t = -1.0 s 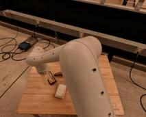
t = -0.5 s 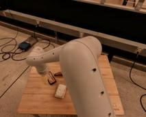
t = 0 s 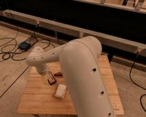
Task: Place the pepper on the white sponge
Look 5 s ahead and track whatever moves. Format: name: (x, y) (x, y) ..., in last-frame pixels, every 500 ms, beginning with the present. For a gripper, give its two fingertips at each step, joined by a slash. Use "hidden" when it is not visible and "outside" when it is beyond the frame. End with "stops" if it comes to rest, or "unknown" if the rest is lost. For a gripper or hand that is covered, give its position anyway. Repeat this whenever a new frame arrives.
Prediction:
dark red pepper: (61, 74) (61, 74) (61, 74) (61, 74) (61, 74) (61, 74) (61, 74) (61, 74) (61, 73) (60, 72) (59, 75)
robot's right gripper: (47, 85)/(49, 71) (47, 85)/(49, 71) (47, 85)/(49, 71) (47, 84)/(49, 71) (51, 81)/(52, 68) (57, 79)/(57, 67) (60, 79)/(59, 67) (61, 77)/(60, 69) (61, 74)/(61, 73) (60, 73)/(60, 73) (58, 77)/(58, 76)

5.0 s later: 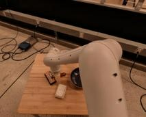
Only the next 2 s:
dark red pepper: (59, 75) (58, 82) (58, 86) (59, 88) (59, 89)
robot's right gripper: (58, 77)/(58, 76) (57, 84)/(57, 83) (57, 88)/(57, 87) (58, 92)/(57, 88) (59, 97)/(58, 84)

